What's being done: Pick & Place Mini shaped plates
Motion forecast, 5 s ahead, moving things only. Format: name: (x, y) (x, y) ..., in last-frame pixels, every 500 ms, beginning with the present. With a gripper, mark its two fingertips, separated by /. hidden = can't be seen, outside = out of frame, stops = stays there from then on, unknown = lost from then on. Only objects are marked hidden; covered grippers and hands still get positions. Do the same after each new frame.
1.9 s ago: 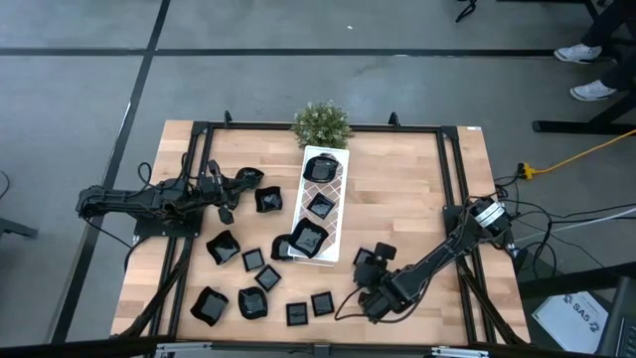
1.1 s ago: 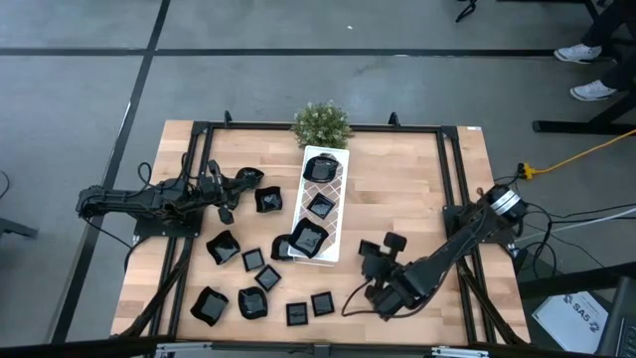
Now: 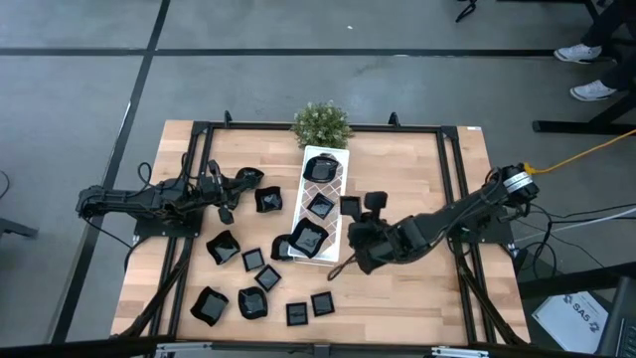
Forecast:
small square black plate: (350, 206) (332, 206) (320, 205) (320, 203) (317, 207) stops
robot's right gripper: (353, 213)/(353, 213) (337, 212)/(337, 212) (331, 208)/(331, 208) (328, 209)/(328, 209) (326, 208)/(326, 208) (324, 210)/(324, 210) (325, 211)/(323, 207) (328, 209)/(327, 204) (343, 218)/(341, 212) (365, 228)/(364, 221) (377, 240)/(377, 234)

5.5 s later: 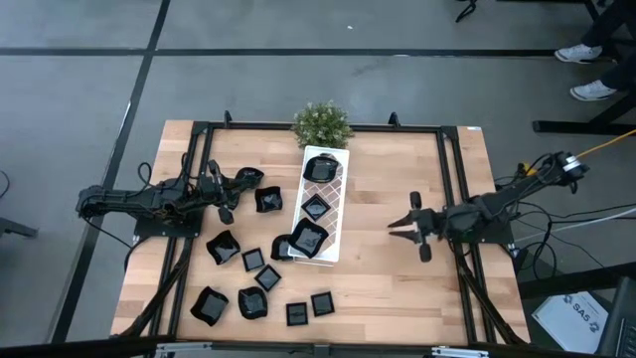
robot's right gripper: (389, 233)/(388, 227) (399, 226)/(398, 221) (410, 231)/(408, 225) (404, 227)/(403, 221) (400, 214)/(399, 208) stops

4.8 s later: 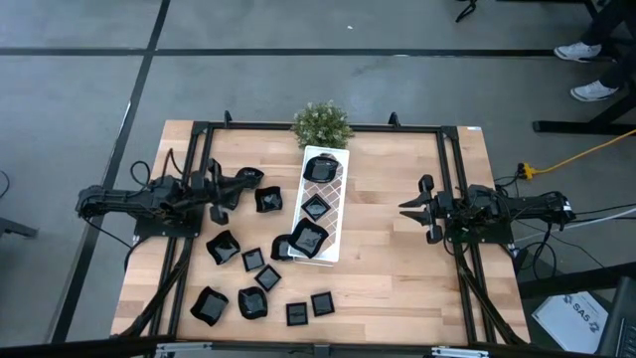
robot's left gripper: (247, 181)/(247, 185) (255, 186)/(256, 190) (254, 213)/(254, 216) (226, 220)/(226, 223) (223, 214)/(224, 222) (224, 216)/(225, 223) (228, 210)/(230, 218) (223, 209)/(226, 215) (227, 205)/(229, 211) (228, 208)/(228, 209) (229, 212)/(229, 212)

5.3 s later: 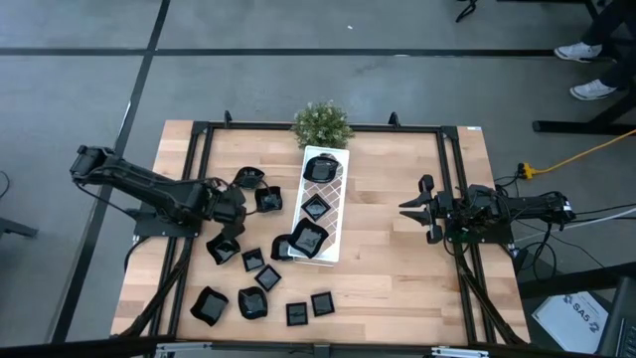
wavy black dish: (230, 198) (230, 198) hidden hidden hidden hidden (244, 188) (263, 182) (278, 193) (292, 209) (306, 225)
robot's left gripper: (235, 208)/(235, 208) (233, 216)/(233, 216) (230, 214)/(234, 221) (229, 213)/(233, 220) (231, 215)/(231, 216) (233, 211)/(233, 211) (242, 201)/(242, 201) (258, 193)/(258, 193) (278, 203)/(278, 203) (289, 223)/(289, 223) (294, 240)/(294, 240)

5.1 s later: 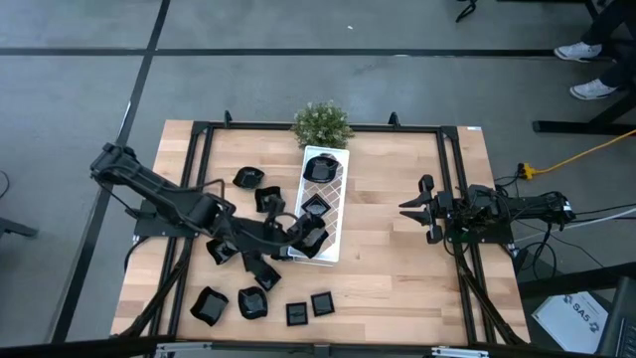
robot's left gripper: (295, 240)/(295, 240) (294, 239)/(294, 239) (295, 237)/(293, 242) (292, 235)/(291, 242) (275, 215)/(274, 220) (264, 201)/(265, 205) (262, 196)/(264, 200) (262, 193)/(263, 196) (260, 191)/(262, 194) (254, 195)/(255, 198) (262, 208)/(262, 212)

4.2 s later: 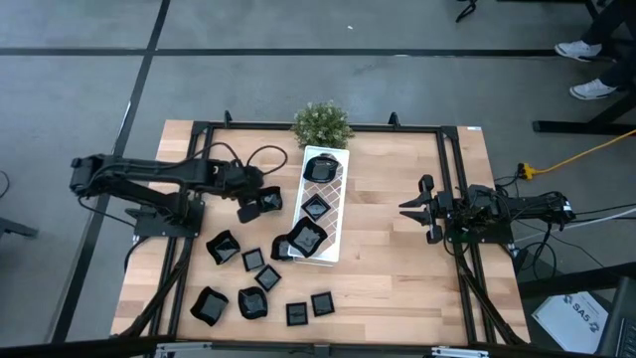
wavy black dish: (268, 199) (268, 199) (268, 199) (268, 199) (268, 199) (268, 199) (268, 199) (266, 188) (269, 180) (275, 176) (287, 188)
robot's left gripper: (255, 193)/(257, 196) (255, 201)/(256, 204) (263, 212)/(263, 217) (265, 210)/(266, 218) (265, 211)/(265, 218) (268, 214)/(268, 215) (265, 213)/(265, 213) (263, 203)/(263, 203) (263, 195)/(263, 195) (269, 192)/(269, 192) (279, 200)/(279, 200)

